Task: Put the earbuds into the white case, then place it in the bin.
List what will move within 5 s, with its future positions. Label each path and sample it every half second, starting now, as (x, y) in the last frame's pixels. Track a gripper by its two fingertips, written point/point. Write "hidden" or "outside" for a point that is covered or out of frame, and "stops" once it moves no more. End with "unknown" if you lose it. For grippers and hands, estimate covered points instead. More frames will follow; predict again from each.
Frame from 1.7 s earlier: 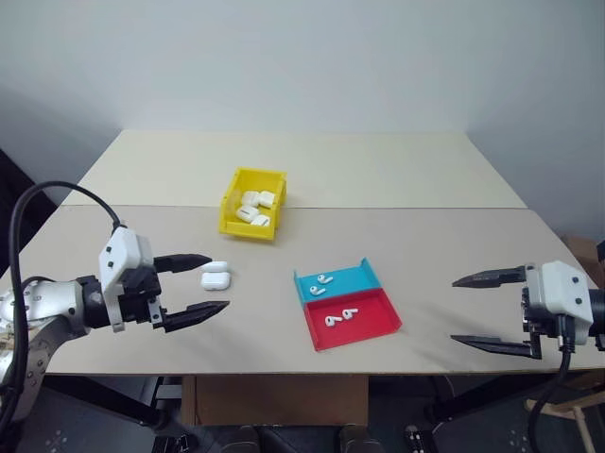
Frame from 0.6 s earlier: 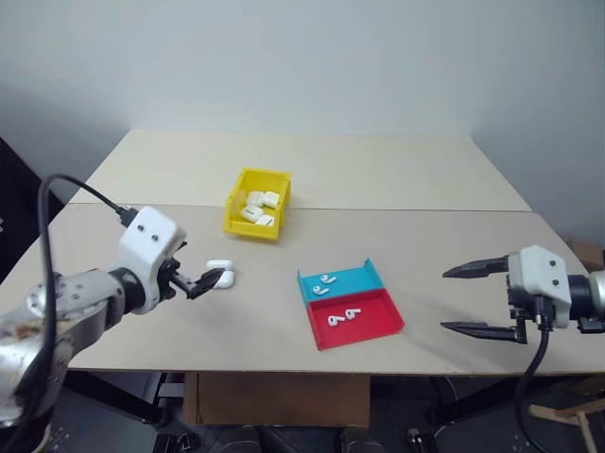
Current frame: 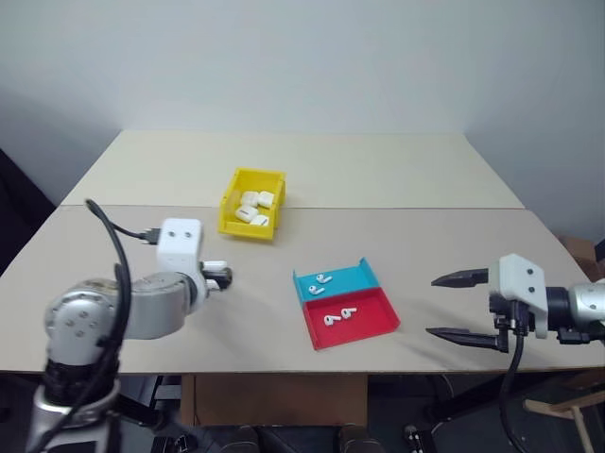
white earbud case: (215, 277) (218, 276) (222, 275) (224, 275) (225, 275) (227, 274) (227, 261) (243, 228) (275, 223) (275, 270) (261, 310)
left gripper: (181, 271)/(230, 272) (187, 273)/(233, 273) (193, 276)/(236, 274) (199, 278)/(240, 276) (205, 278)/(245, 276) (212, 277)/(247, 274) (213, 266)/(242, 265) (228, 231)/(259, 238) (262, 221)/(295, 239) (264, 264)/(295, 292) (251, 296)/(280, 334)
right gripper: (431, 283)/(425, 329) (432, 289)/(424, 335) (433, 295)/(422, 340) (433, 299)/(422, 344) (434, 302)/(422, 345) (434, 304)/(422, 348) (435, 303)/(423, 347) (433, 287)/(421, 331) (420, 271)/(411, 320) (394, 285)/(400, 336) (369, 294)/(371, 333)

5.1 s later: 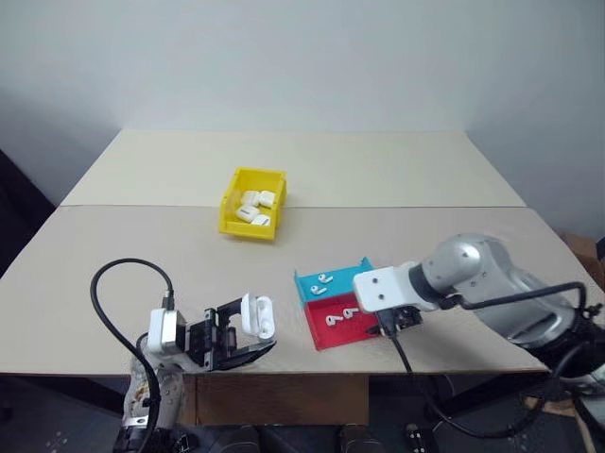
white earbud case: (258, 317) (252, 322) (254, 324) (257, 326) (259, 326) (262, 326) (263, 326) (263, 325) (262, 325) (264, 300) (281, 272)
white earbud: (350, 313) hidden hidden hidden hidden hidden hidden hidden hidden (343, 276) (330, 212)
left gripper: (248, 301)/(277, 342) (242, 308)/(272, 345) (243, 310)/(274, 346) (246, 313)/(277, 348) (248, 314)/(279, 347) (251, 314)/(281, 347) (252, 314)/(282, 347) (252, 314)/(282, 345) (252, 314)/(280, 346) (253, 290)/(284, 319) (270, 264)/(302, 297)
right gripper: (364, 295)/(365, 331) (355, 300)/(357, 328) (350, 302)/(353, 327) (348, 301)/(353, 324) (348, 300)/(354, 321) (348, 301)/(354, 319) (348, 303)/(352, 317) (348, 304)/(351, 316) (348, 305)/(351, 315) (341, 275)/(345, 288) (327, 201)/(322, 221)

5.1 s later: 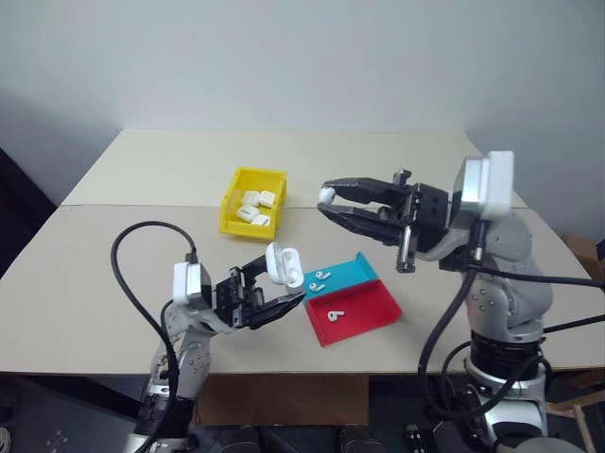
white earbud case: (285, 267) (291, 268) (292, 270) (294, 273) (296, 277) (294, 282) (285, 295) (276, 309) (274, 316) stops
white earbud: (326, 196) (301, 226) (294, 247) (297, 253) (299, 260) (298, 269) (288, 282) (278, 296) (276, 304) stops
left gripper: (274, 259)/(306, 293) (281, 259)/(313, 295) (281, 259)/(314, 296) (283, 262)/(315, 300) (285, 265)/(316, 303) (284, 269)/(314, 307) (275, 282)/(305, 319) (265, 296)/(297, 331) (264, 304)/(295, 338) stops
right gripper: (323, 185)/(317, 206) (298, 214)/(292, 235) (291, 236)/(287, 256) (294, 243)/(291, 263) (295, 246)/(292, 270) (297, 238)/(295, 276) (304, 246)/(306, 275) (310, 254)/(317, 274) (311, 262)/(319, 278) (310, 267)/(317, 281) (310, 268)/(317, 281)

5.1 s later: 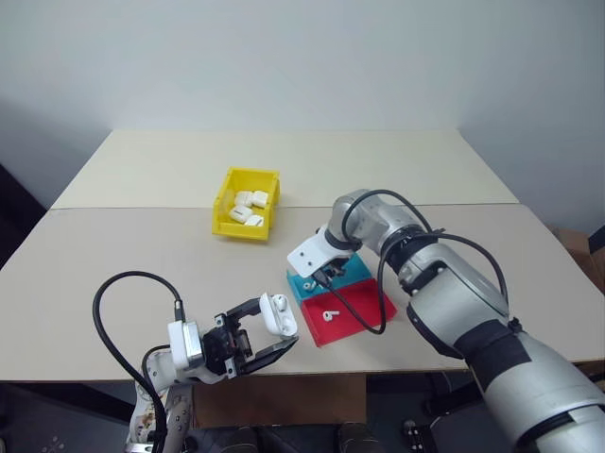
white earbud case: (279, 315) (280, 312) (281, 310) (283, 306) (284, 287) (289, 259) (307, 243) (313, 243) (313, 243) (313, 243) (324, 238)
white earbud: (281, 303) (282, 300) (283, 298) (284, 294) (285, 275) (292, 248) (311, 233) (316, 232) (317, 232) (316, 232) (326, 228)
white earbud: hidden hidden hidden hidden (323, 234) (358, 186) (340, 211) (326, 235) (321, 245) (321, 252) (332, 245)
left gripper: (268, 302)/(300, 337) (269, 299)/(301, 334) (270, 298)/(302, 332) (272, 294)/(303, 328) (273, 277)/(304, 309) (278, 252)/(310, 283) (297, 237)/(327, 270) (302, 236)/(333, 270) (302, 237)/(333, 270) (302, 236)/(332, 271) (313, 231)/(341, 265)
right gripper: (310, 268)/(317, 281) (311, 269)/(317, 281) (312, 270)/(316, 280) (313, 263)/(318, 274) (320, 227)/(323, 240) (357, 178)/(351, 194) (341, 202)/(333, 219) (328, 226)/(320, 243) (322, 237)/(315, 253) (319, 235)/(310, 267) (331, 243)/(326, 263)

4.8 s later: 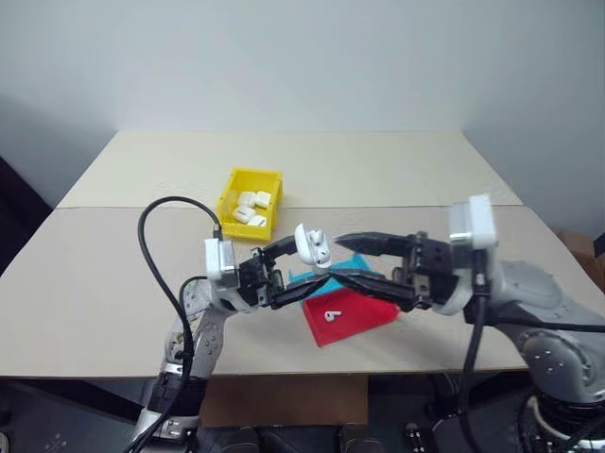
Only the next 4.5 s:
white earbud case: (313, 247) (340, 224) (342, 224) (342, 227) (341, 231) (302, 167) (257, 121) (259, 154) (262, 187) (268, 207)
white earbud: (316, 238) (341, 213) (343, 214) (344, 217) hidden hidden hidden hidden hidden hidden
white earbud: (321, 255) (349, 229) (352, 229) (351, 232) hidden hidden hidden hidden hidden hidden
left gripper: (302, 241)/(332, 275) (330, 217)/(355, 250) (331, 218)/(357, 251) (332, 220)/(357, 254) (333, 223)/(355, 256) (289, 167)/(318, 180) (239, 128)/(276, 123) (240, 154)/(276, 157) (241, 180)/(276, 190) (240, 205)/(273, 224)
right gripper: (334, 240)/(327, 271) (327, 248)/(325, 252) (322, 248)/(320, 251) (320, 244)/(318, 248) (325, 240)/(323, 243) (357, 213)/(355, 217) (385, 198)/(383, 202) (387, 226)/(385, 230) (389, 255)/(387, 258) (406, 277)/(405, 280)

